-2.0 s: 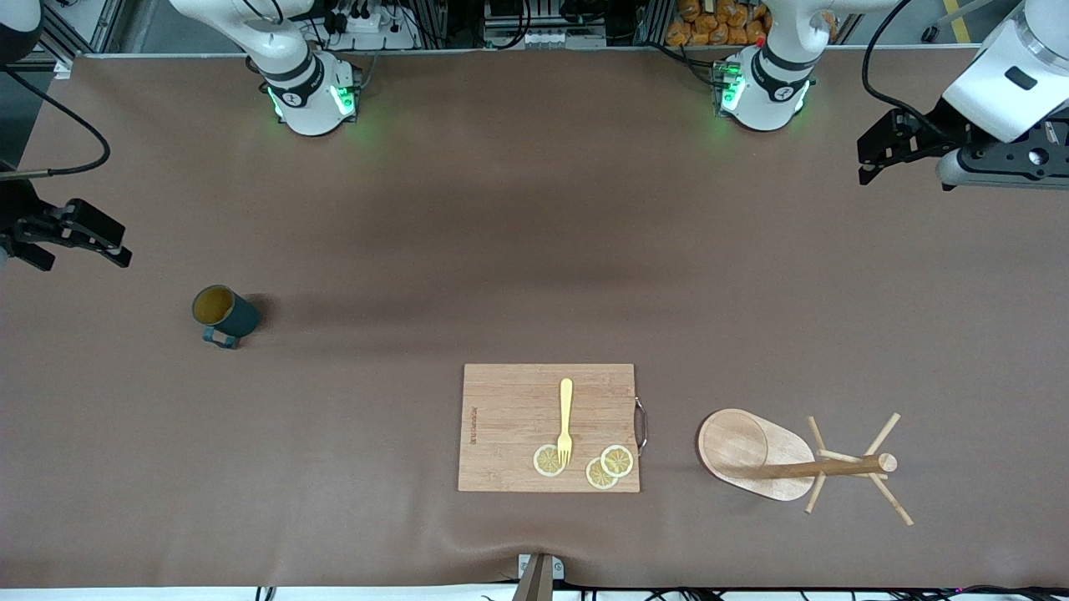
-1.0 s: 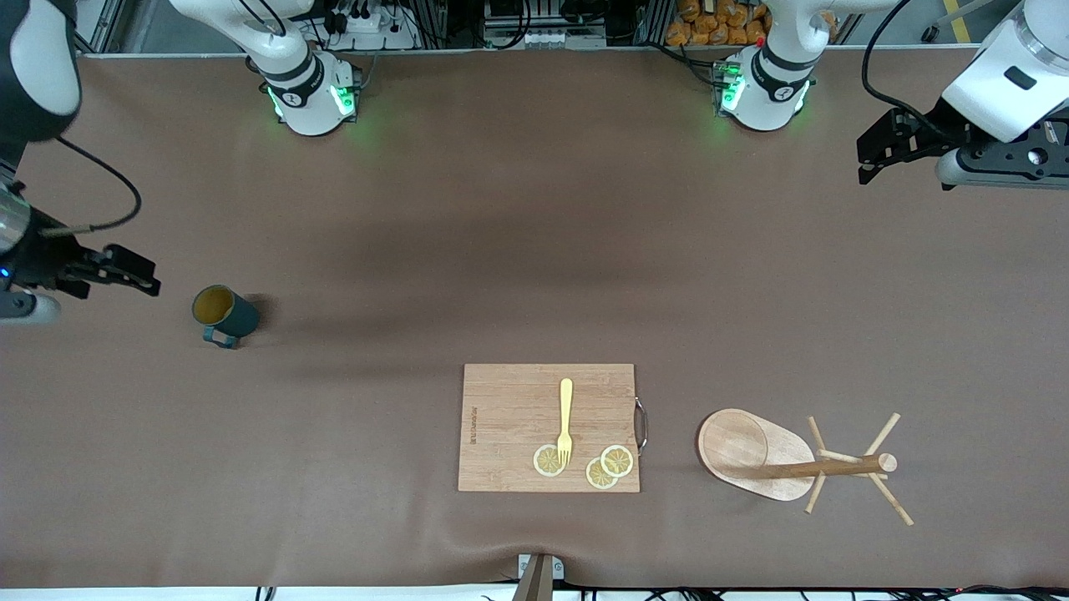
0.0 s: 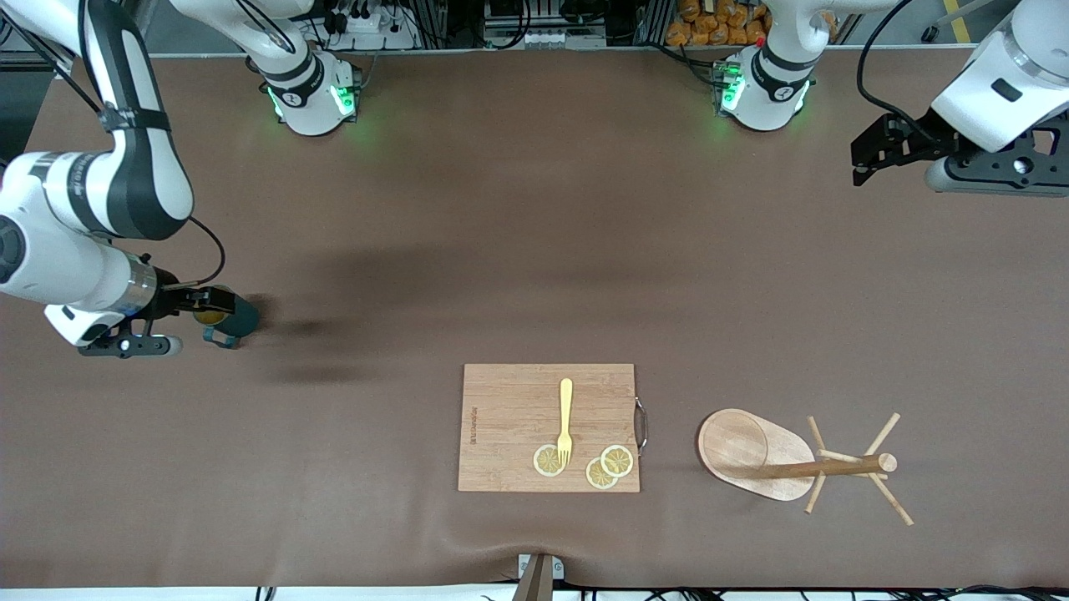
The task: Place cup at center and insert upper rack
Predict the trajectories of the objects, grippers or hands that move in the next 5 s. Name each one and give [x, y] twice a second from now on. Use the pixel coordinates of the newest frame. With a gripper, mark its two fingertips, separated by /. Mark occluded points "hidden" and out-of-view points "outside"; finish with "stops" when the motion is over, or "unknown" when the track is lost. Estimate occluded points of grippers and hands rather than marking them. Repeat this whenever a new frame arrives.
dark teal mug: [225, 314] [225, 314] [225, 314] [226, 314] [227, 313] [229, 312] [240, 307] [287, 289] [363, 266] [439, 248] [501, 246]
robot's left gripper: [857, 181]/[931, 186] [833, 188]/[905, 193] [824, 215]/[892, 219] [818, 226]/[884, 229] [813, 229]/[878, 232] [812, 227]/[876, 231] [819, 239]/[885, 243] [829, 244]/[898, 248] stops
robot's right gripper: [179, 309]/[230, 308] [200, 306]/[248, 306] [221, 301]/[257, 300] [217, 304]/[248, 303] [233, 304]/[247, 303] [239, 304]/[241, 304] [245, 298]/[247, 298] [291, 281]/[294, 281] [380, 257]/[382, 257] [451, 247]/[453, 248] [518, 252]/[519, 254]

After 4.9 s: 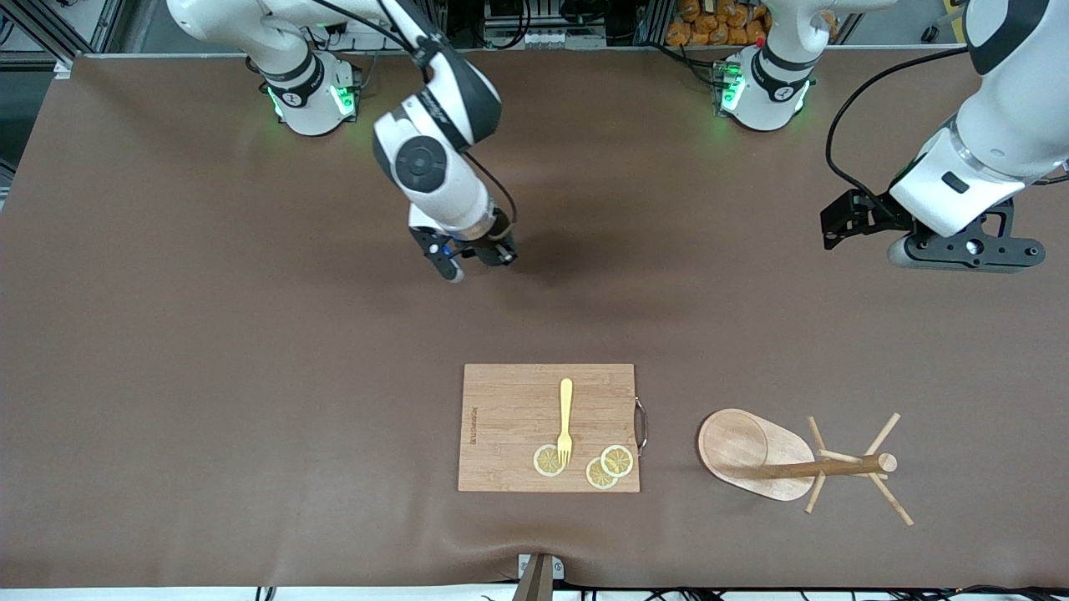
dark teal mug: [493, 245] [519, 248] [546, 251] [561, 252] stops
robot's left gripper: [828, 244]/[897, 248] [828, 244]/[897, 248] [827, 244]/[896, 248] [827, 244]/[896, 248] [827, 244]/[896, 248] [826, 244]/[895, 248] [820, 242]/[888, 247] [819, 242]/[888, 246] [811, 241]/[879, 245] [757, 229]/[824, 230] [680, 225]/[744, 223]
robot's right gripper: [504, 248]/[505, 250] [546, 255]/[547, 256] [565, 261]/[566, 262] [569, 262]/[570, 263] [567, 262]/[571, 269] [559, 256]/[573, 279] [544, 249]/[562, 283] [506, 248]/[528, 291] [407, 243]/[442, 283] [297, 253]/[341, 284] [196, 268]/[250, 275]

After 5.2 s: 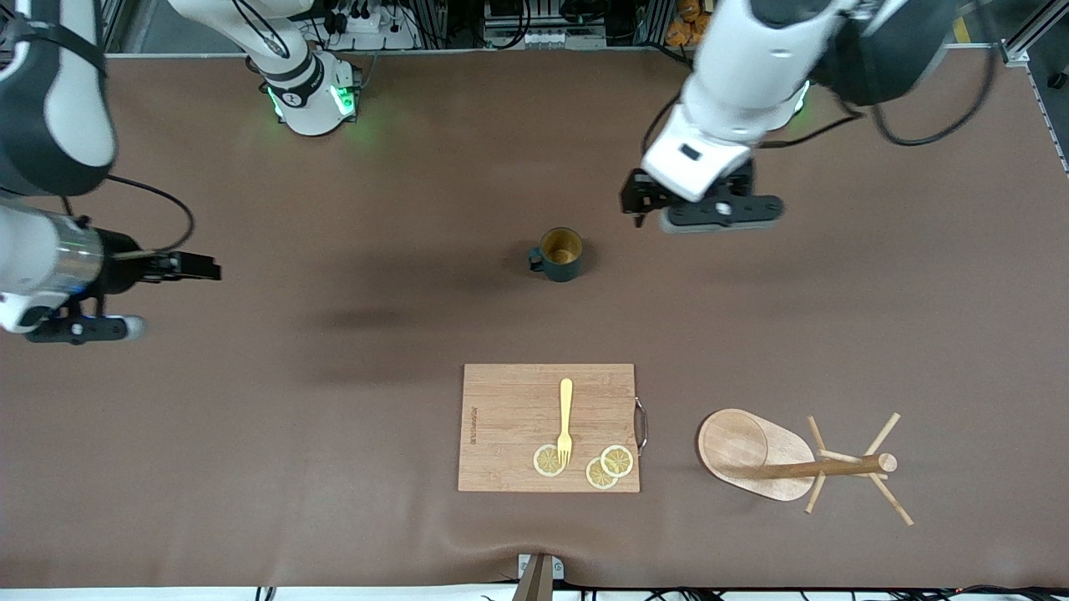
dark teal mug: [560, 254] [560, 254] [560, 254] [560, 254] [560, 254] [560, 254] [557, 257] [550, 264] [544, 270] [546, 276] [576, 284]
robot's left gripper: [637, 221]/[700, 217] [548, 211]/[604, 199] [487, 210]/[536, 196] [478, 237]/[521, 223] [483, 252]/[523, 238] [493, 264]/[532, 248] [496, 276]/[536, 261] [504, 287]/[537, 274] [517, 286]/[520, 285] [516, 294]/[518, 293] [532, 304]/[534, 303]
robot's right gripper: [161, 275]/[217, 272] [117, 284]/[174, 279] [110, 278]/[167, 274] [72, 281]/[135, 278] [95, 270]/[160, 271] [82, 270]/[148, 272] [69, 274]/[137, 277] [76, 267]/[143, 269] stops

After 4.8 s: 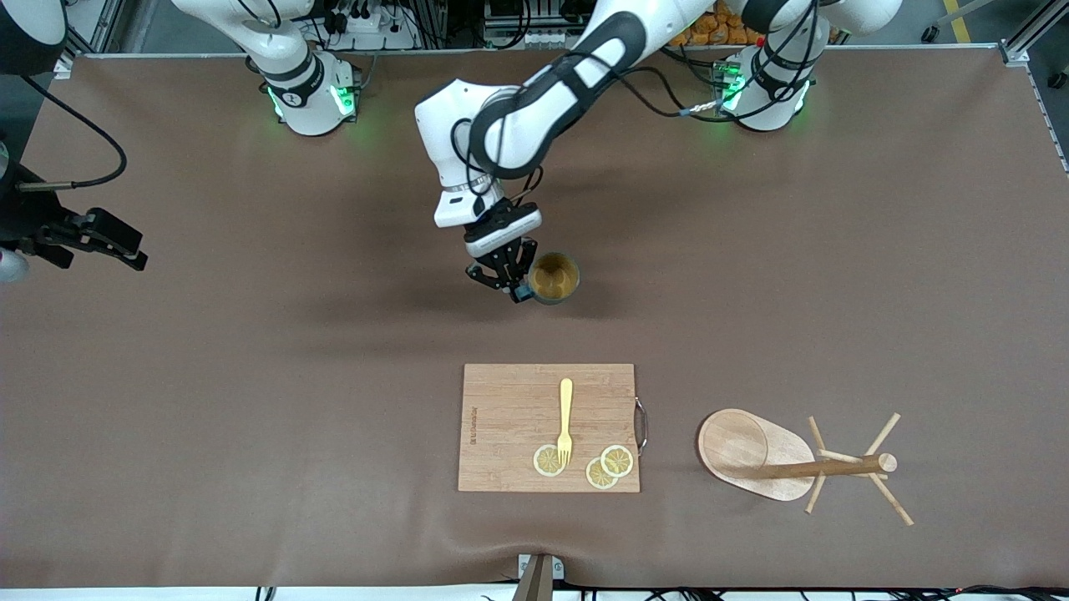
dark teal mug: [551, 279] [607, 290] [665, 323] [685, 356] [704, 389] [742, 414] [773, 432] [781, 441] [801, 443] [816, 444] [818, 442]
robot's left gripper: [517, 299]/[520, 297] [560, 311]/[563, 309] [613, 343]/[615, 340] [667, 378]/[668, 375] [690, 423]/[690, 420] [743, 456]/[743, 453] [764, 465]/[763, 462] [775, 472]/[774, 469] [793, 475]/[792, 473] [816, 477]/[815, 474] [822, 475]/[820, 470]

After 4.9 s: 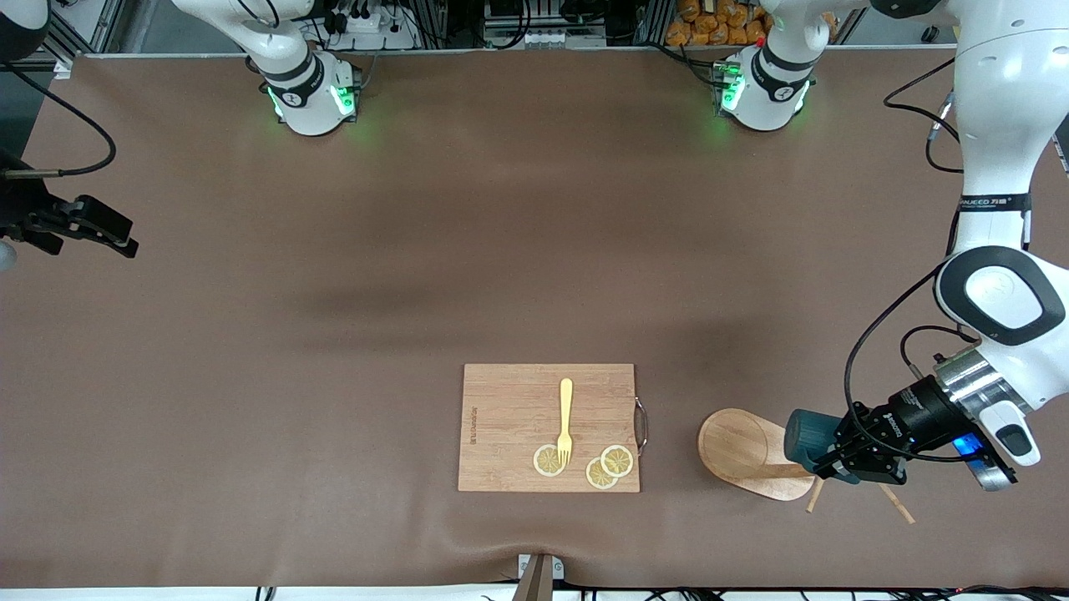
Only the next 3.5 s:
robot's left gripper: [820, 474]/[819, 471] [839, 491]/[824, 456] [859, 487]/[843, 439] [875, 438]/[884, 398] [873, 348]/[918, 323] [868, 259]/[932, 253] [879, 211]/[950, 213] [862, 199]/[937, 205]

